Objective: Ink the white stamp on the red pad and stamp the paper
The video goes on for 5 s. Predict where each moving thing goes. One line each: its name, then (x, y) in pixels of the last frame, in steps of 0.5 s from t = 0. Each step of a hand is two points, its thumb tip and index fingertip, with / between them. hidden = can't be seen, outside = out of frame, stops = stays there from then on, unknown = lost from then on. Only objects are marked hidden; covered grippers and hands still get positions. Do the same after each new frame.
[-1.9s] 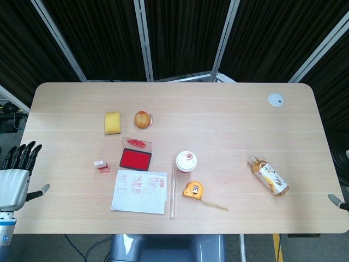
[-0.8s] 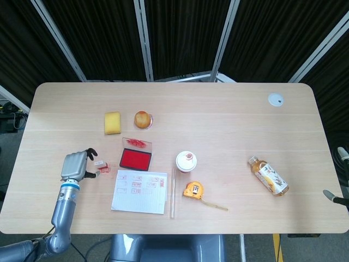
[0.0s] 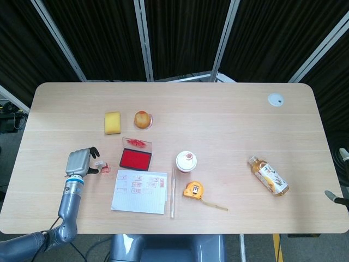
white stamp: (101, 165) (101, 165) (100, 164) (103, 163) (123, 163) (131, 163) (134, 162) stops
left robot hand: (101, 166)/(99, 156) (103, 165)/(101, 157) (103, 165)/(100, 160) (104, 164)/(101, 158) (124, 165)/(123, 158) (133, 165)/(134, 159) (136, 164)/(136, 158) stops
right robot hand: (325, 191)/(340, 148) (326, 191)/(340, 148) (326, 191)/(340, 148) (326, 191)/(340, 149) (327, 191)/(341, 149) (329, 190)/(345, 149) (331, 191)/(347, 150) stops

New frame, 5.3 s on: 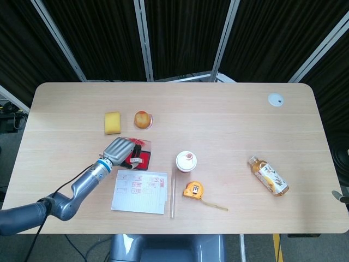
white stamp: (136, 160) (139, 179) (149, 191) (155, 191) (156, 190) (155, 190) (155, 189) (155, 189) (155, 188) (149, 179) (127, 167)
left robot hand: (137, 163)/(137, 157) (140, 182)/(140, 176) (150, 193)/(150, 186) (156, 193)/(156, 187) (157, 192)/(157, 186) (157, 192)/(157, 186) (156, 192)/(156, 186) (156, 192)/(156, 186) (157, 191)/(157, 185) (150, 183)/(150, 176) (129, 170)/(128, 163)

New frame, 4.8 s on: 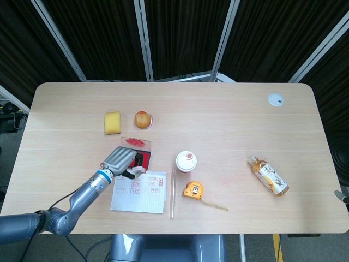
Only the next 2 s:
white stamp: (139, 170) (110, 163) (104, 164) stops
left robot hand: (140, 173)/(140, 166) (112, 166)/(111, 159) (105, 166)/(104, 159) (106, 168)/(106, 160) (105, 169)/(107, 158)

